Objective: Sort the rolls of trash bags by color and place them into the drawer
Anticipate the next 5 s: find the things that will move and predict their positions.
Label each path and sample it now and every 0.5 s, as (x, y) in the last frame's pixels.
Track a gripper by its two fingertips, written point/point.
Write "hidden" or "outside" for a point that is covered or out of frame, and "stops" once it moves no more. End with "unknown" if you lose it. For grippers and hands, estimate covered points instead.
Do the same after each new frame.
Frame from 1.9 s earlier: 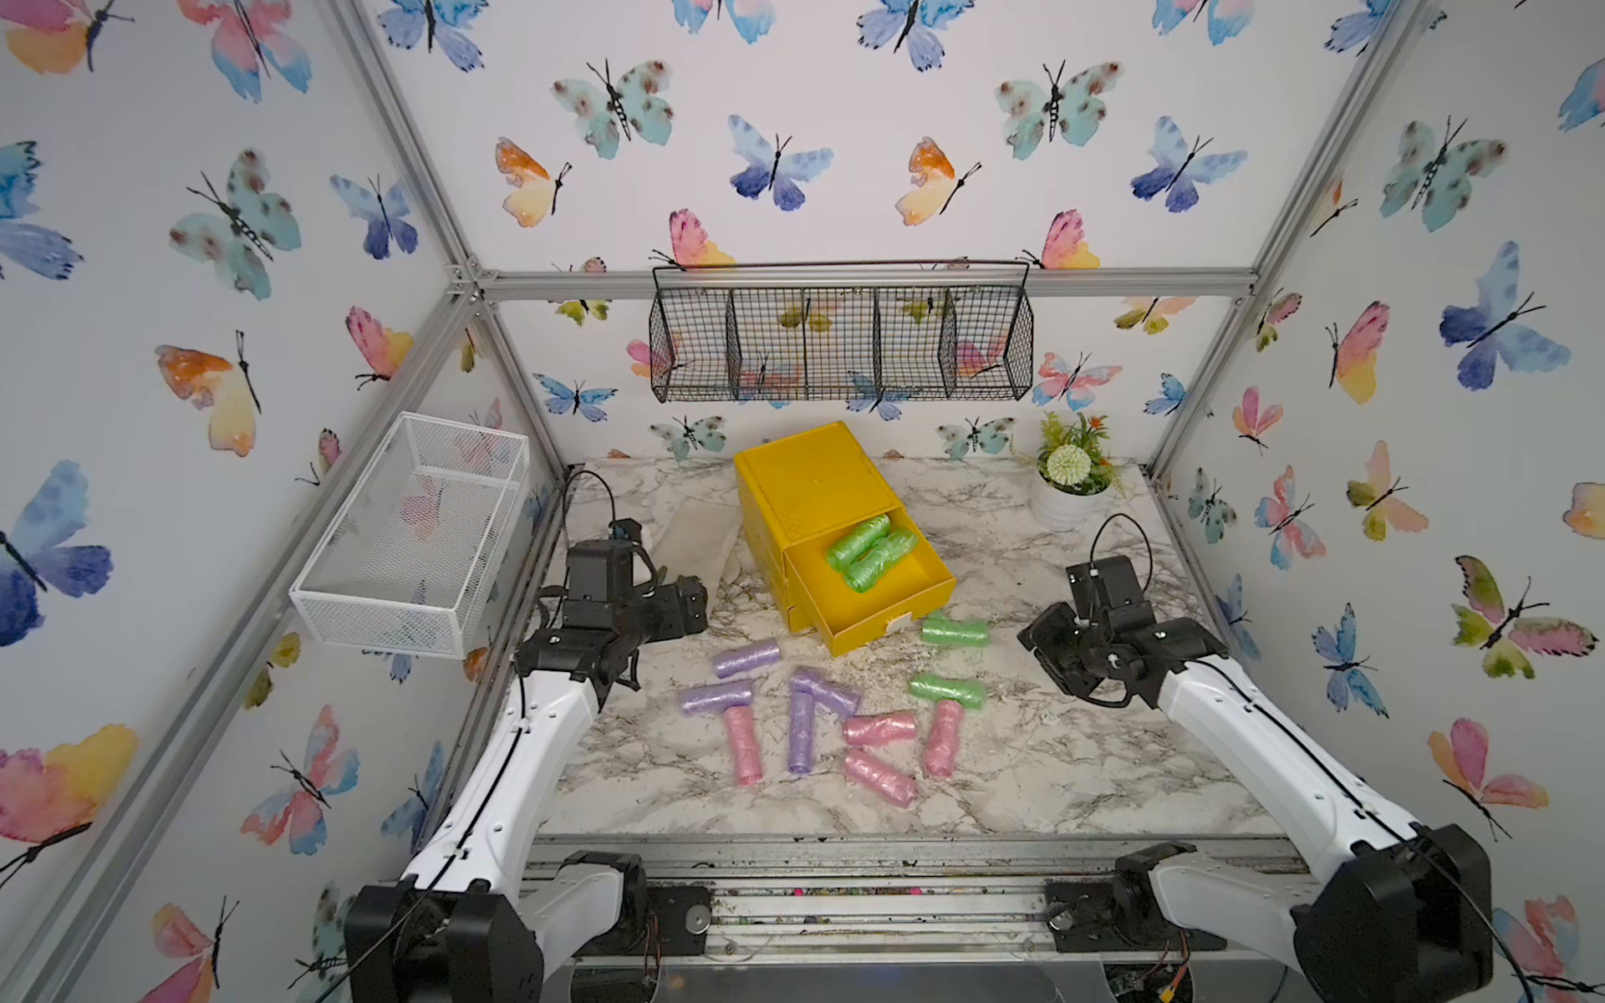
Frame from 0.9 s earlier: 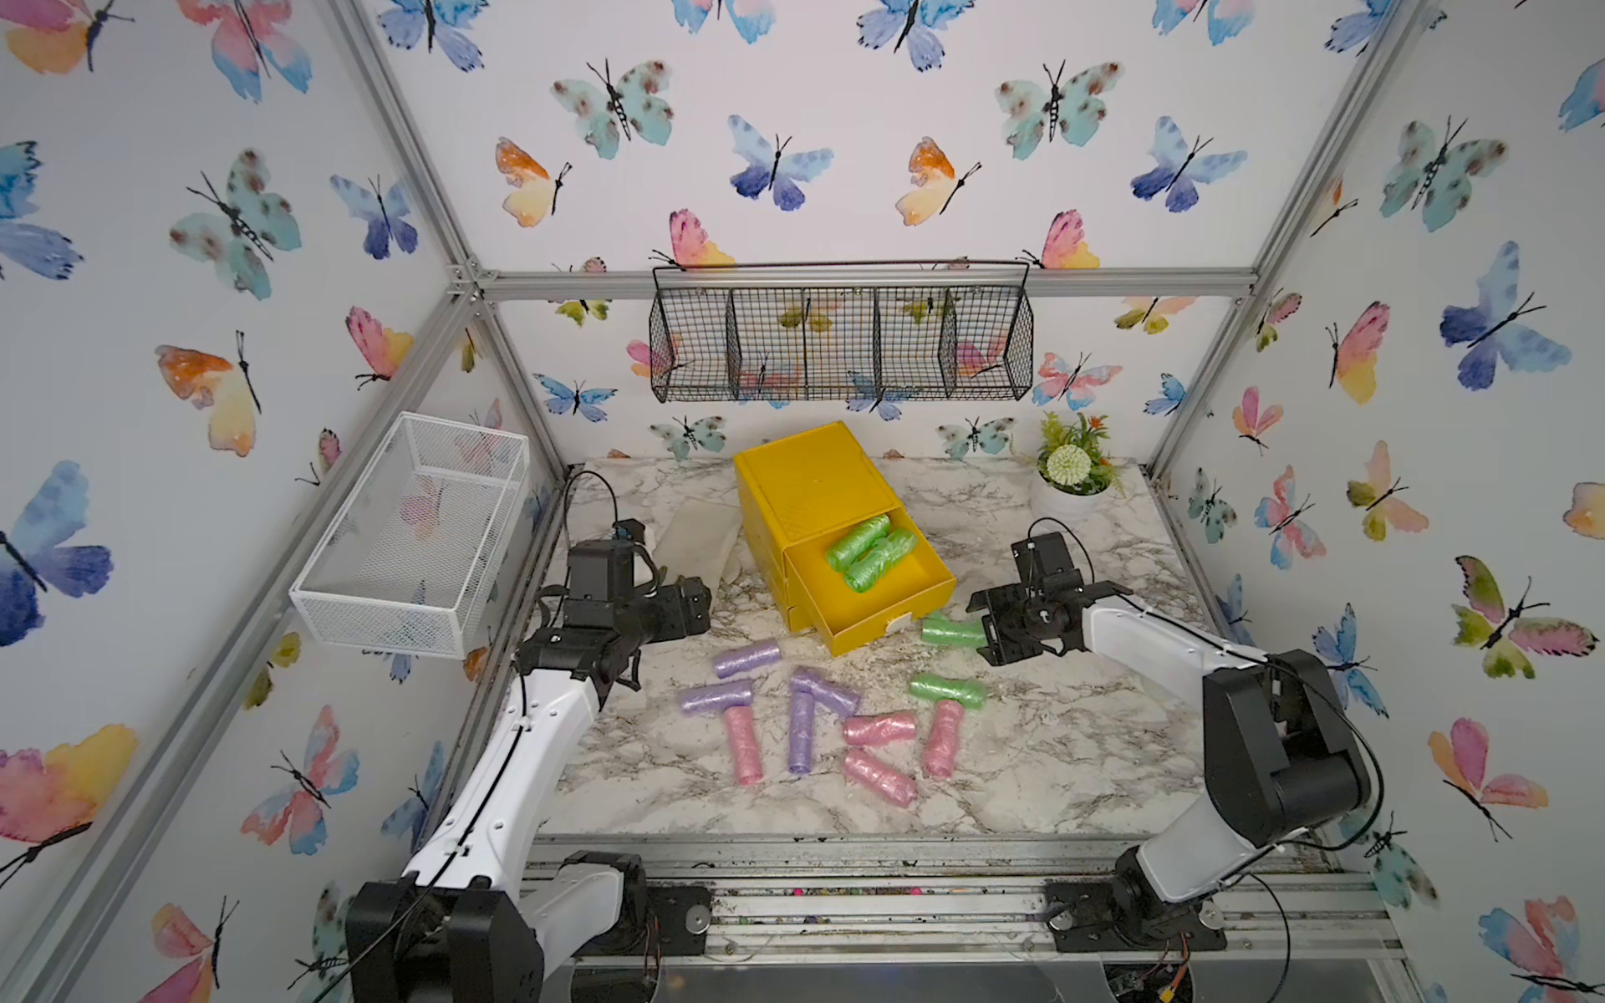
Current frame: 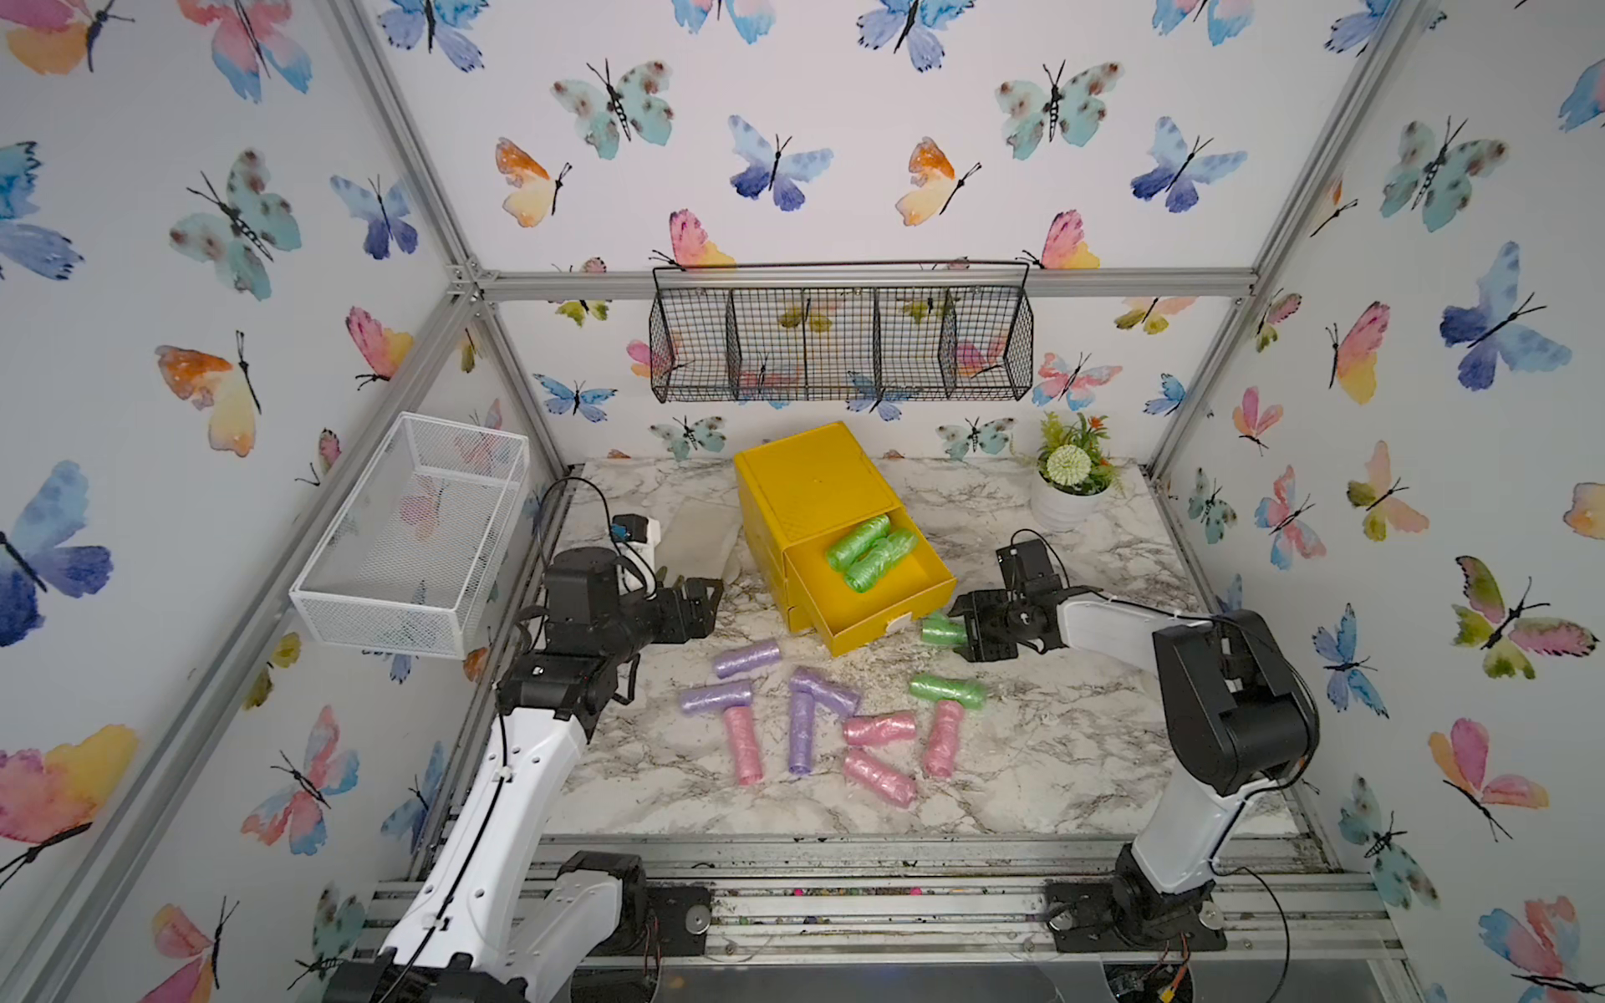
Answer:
green trash bag roll: (955, 632) (955, 629) (983, 620) (1011, 611) (1026, 596) (992, 557) (958, 518) (928, 489) (915, 503) (903, 517) (897, 545)
right gripper: (950, 609)/(958, 649) (950, 617)/(955, 644) (977, 609)/(983, 635) (1004, 601)/(1011, 625) (1019, 587)/(1027, 609) (986, 549)/(995, 570) (952, 512)/(963, 530) (921, 486)/(934, 503) (898, 506)/(912, 521) (875, 527)/(890, 539) (877, 546)/(891, 560)

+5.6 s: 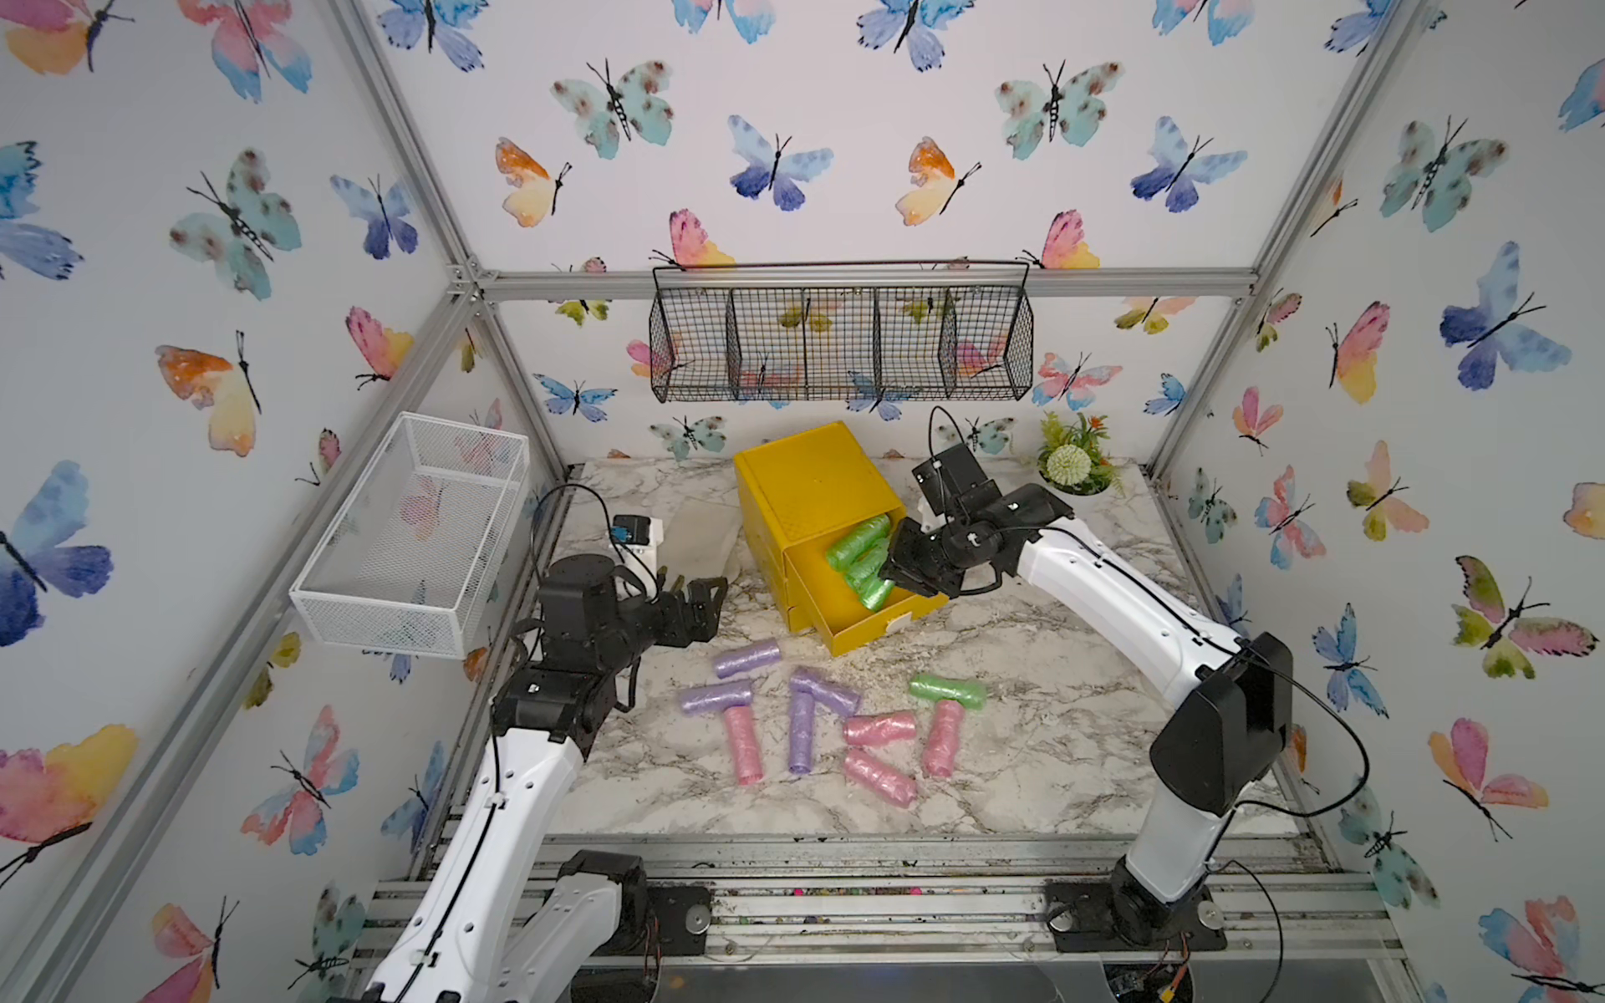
left gripper: (730, 584)/(720, 617) (730, 584)/(720, 617) (730, 584)/(720, 617) (731, 584)/(721, 617) (733, 584)/(723, 617) (735, 584)/(725, 617) (843, 627)/(840, 667) (950, 670)/(955, 717) (983, 687)/(991, 735) (980, 682)/(986, 730) (970, 673)/(971, 719)
right gripper: (880, 569)/(893, 584) (880, 553)/(897, 572) (880, 537)/(902, 559) (913, 552)/(936, 574) (954, 574)/(977, 595) (996, 597)/(1018, 617) (1022, 614)/(1042, 637) (1048, 632)/(1066, 657) (1111, 582)/(1128, 609) (1128, 574)/(1149, 604) (1130, 574)/(1150, 604)

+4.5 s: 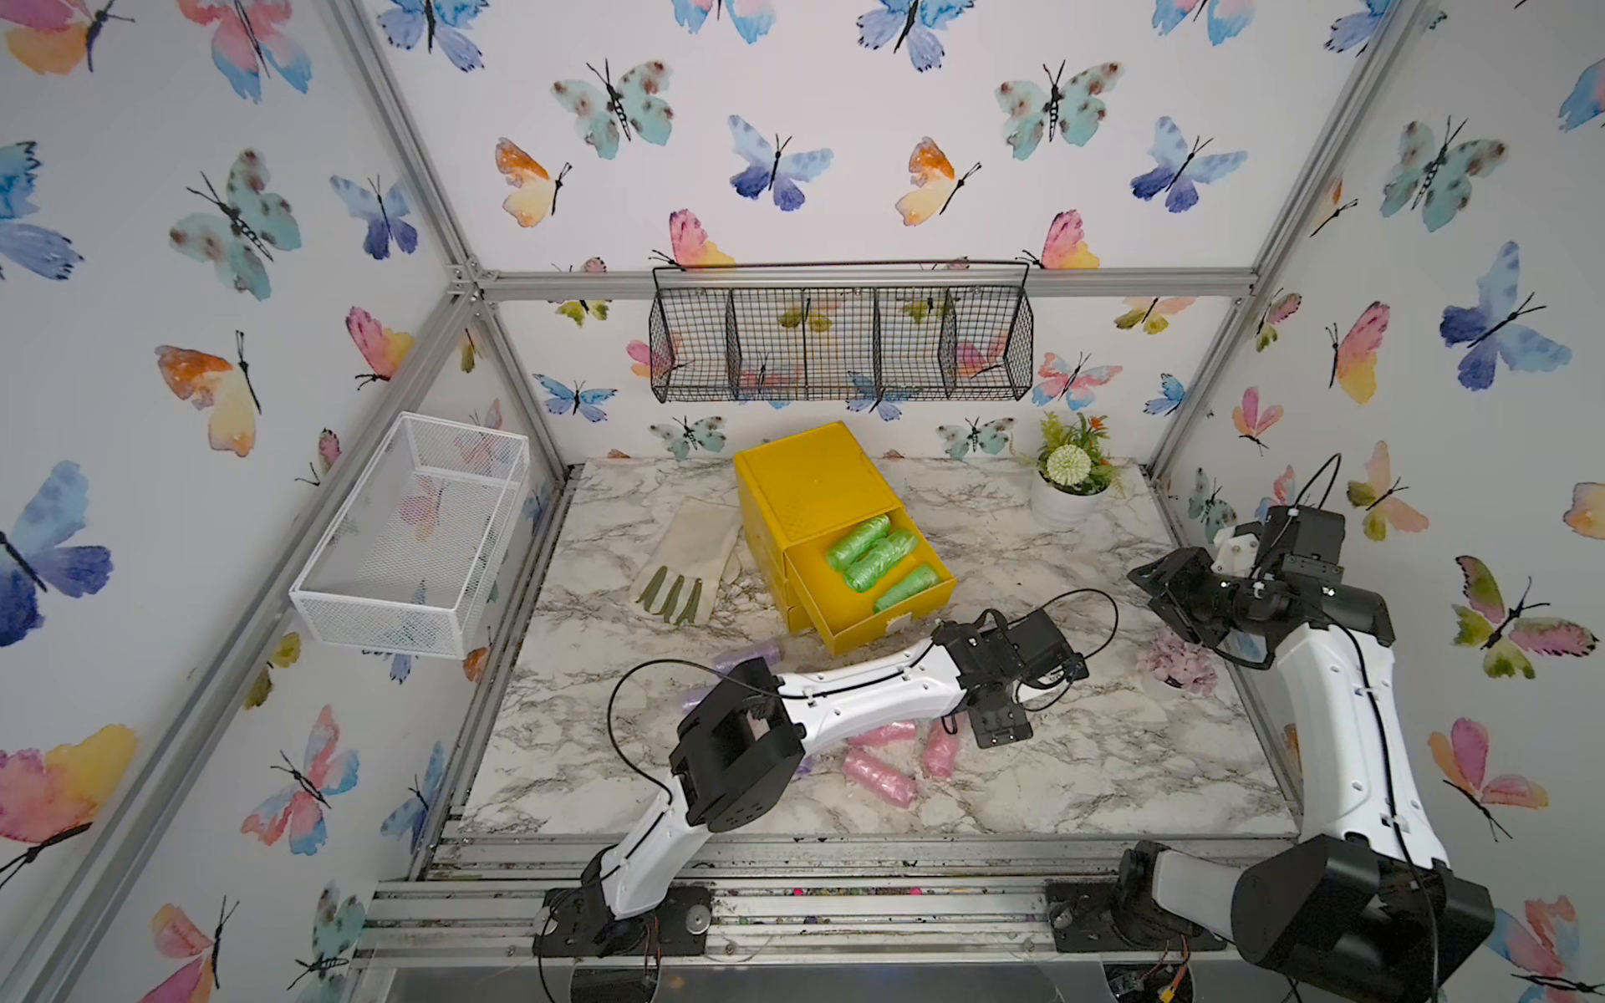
left gripper: (980, 682)/(986, 730) (970, 673)/(971, 719) (965, 672)/(965, 711) (963, 677)/(963, 705) (973, 681)/(973, 708) (991, 690)/(991, 717) (985, 684)/(985, 711) (979, 678)/(979, 706) (976, 639)/(979, 666) (976, 549)/(988, 577) (873, 529)/(893, 549)

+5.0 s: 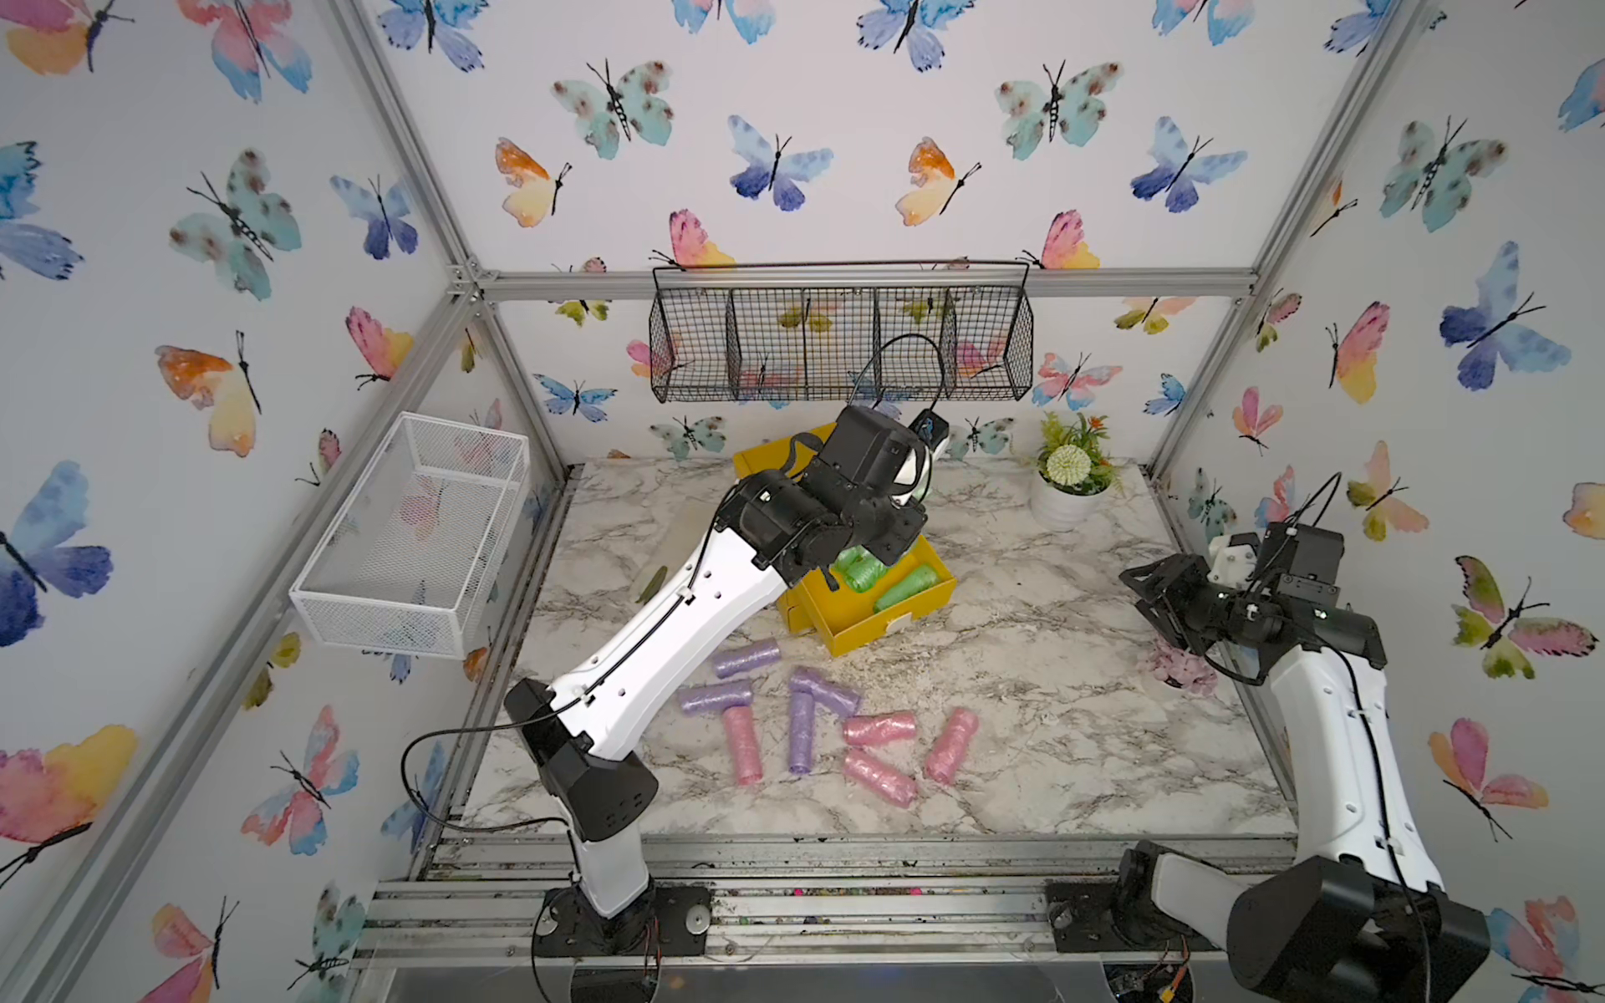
left gripper: (873, 529)/(893, 549) (875, 557)/(898, 577) (873, 564)/(895, 584) (871, 571)/(892, 591) (866, 577)/(886, 597) (861, 578)/(884, 601) (856, 569)/(882, 595) (850, 557)/(877, 584) (791, 506)/(810, 535) (737, 453)/(738, 481) (757, 462)/(757, 478)
right gripper: (1121, 574)/(1136, 604) (1116, 579)/(1134, 609) (1116, 579)/(1134, 609) (1116, 579)/(1134, 609) (1116, 579)/(1134, 609) (1116, 579)/(1134, 609) (1116, 578)/(1133, 609) (1116, 577)/(1132, 607) (1115, 563)/(1132, 594) (1107, 553)/(1122, 584) (1087, 574)/(1100, 597)

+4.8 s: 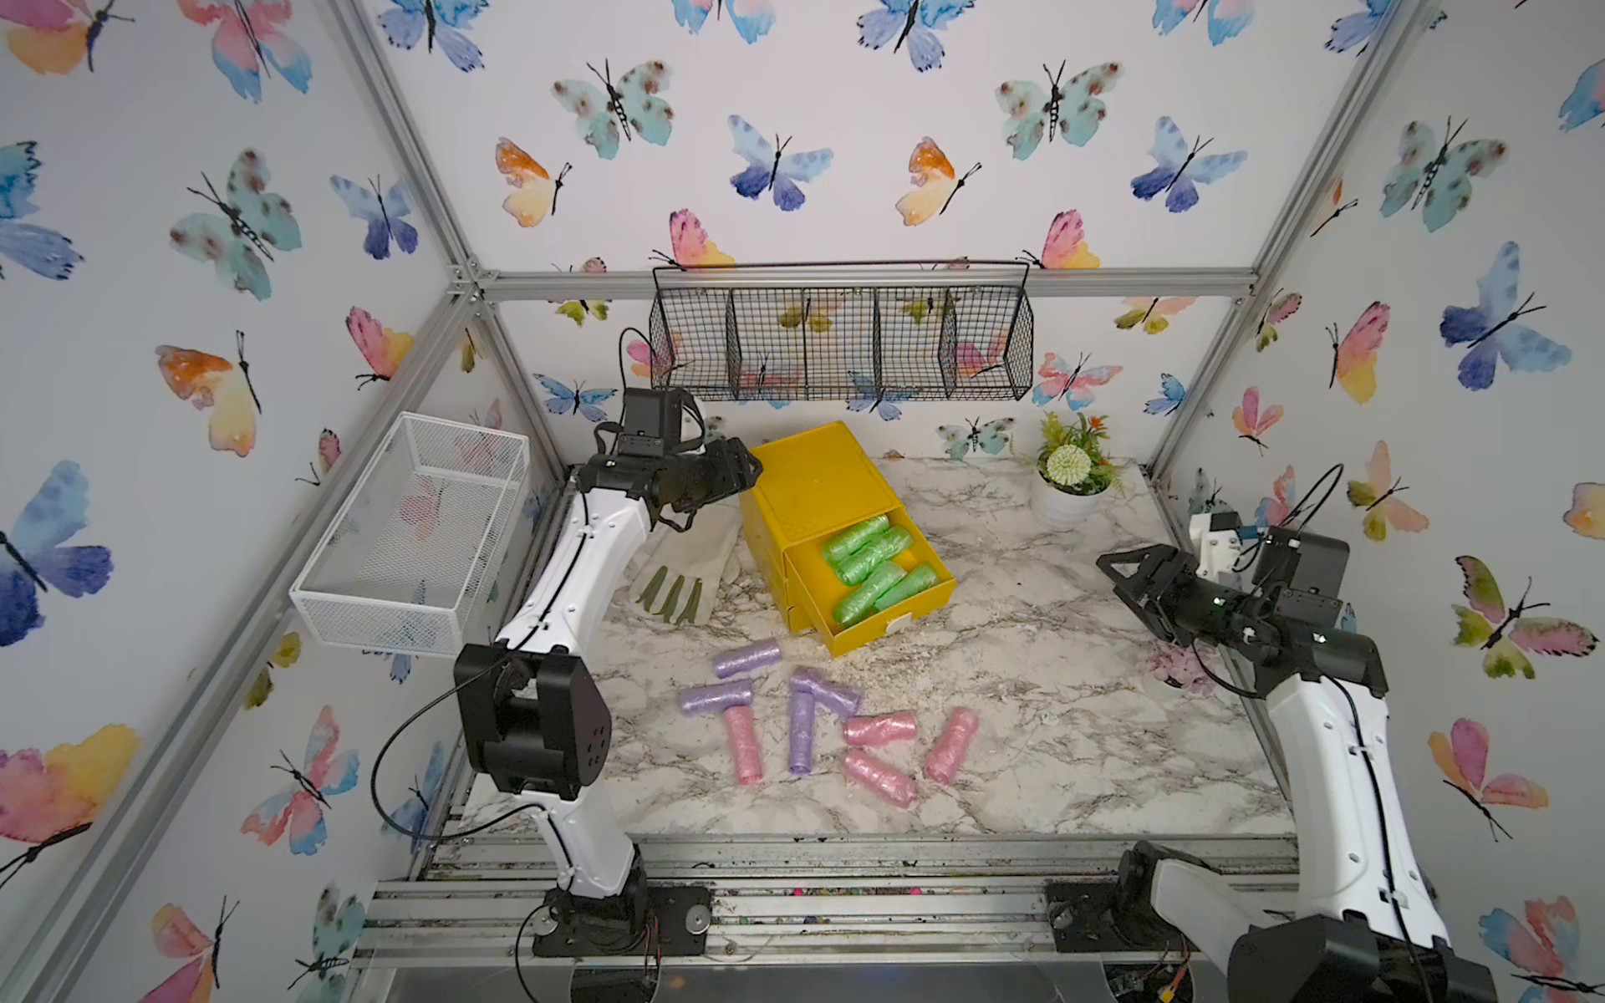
yellow drawer with green rolls: (870, 577) (870, 577) (870, 577) (870, 577) (870, 577) (869, 575) (868, 574) (850, 545) (834, 520) stops
right gripper: (1098, 559)/(1113, 587) (1070, 595)/(1079, 612) (1045, 630)/(1051, 640) (998, 655)/(1003, 662) (935, 672)/(940, 680) (915, 638)/(919, 646) (895, 604)/(898, 612) (872, 568)/(874, 576) (852, 537)/(854, 545) (852, 533)/(857, 543) (876, 551)/(891, 577)

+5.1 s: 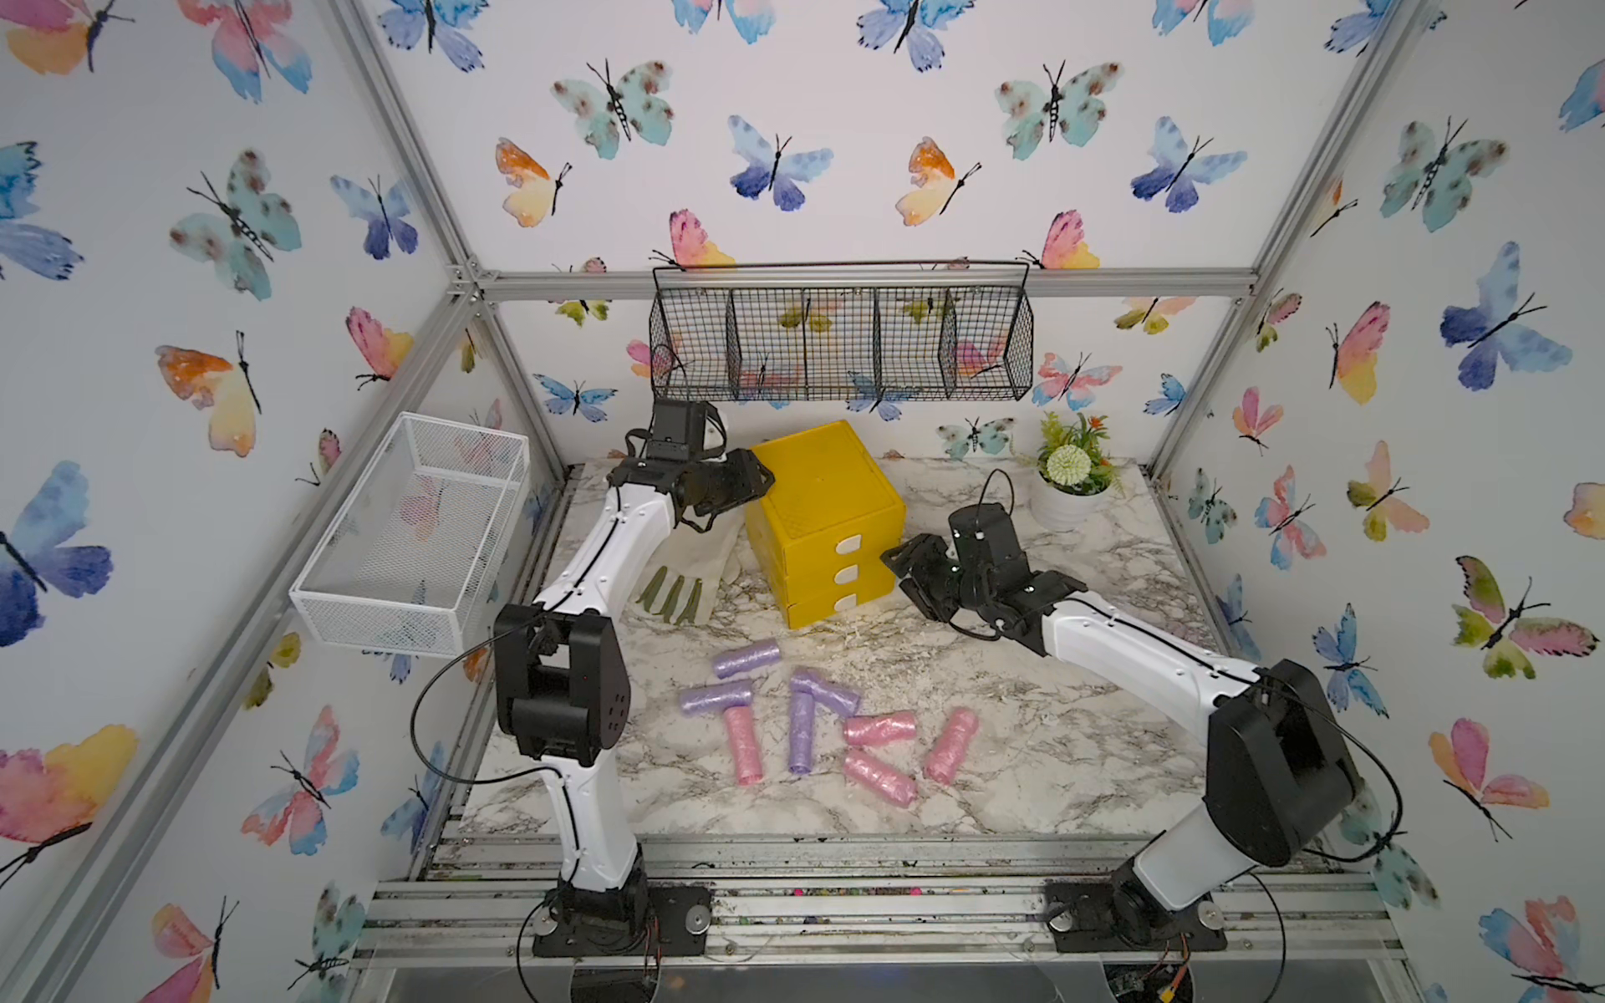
empty yellow drawer: (828, 547) (828, 547) (828, 547) (828, 547) (828, 547) (842, 569) (854, 587) stops
right gripper: (880, 554)/(898, 584) (860, 568)/(877, 599) (848, 567)/(863, 599) (840, 562)/(855, 594) (840, 569)/(850, 587) (857, 595)/(866, 611) (871, 620)/(882, 638) (879, 634)/(891, 654) (900, 627)/(915, 652) (938, 626)/(955, 652) (966, 624)/(980, 652)

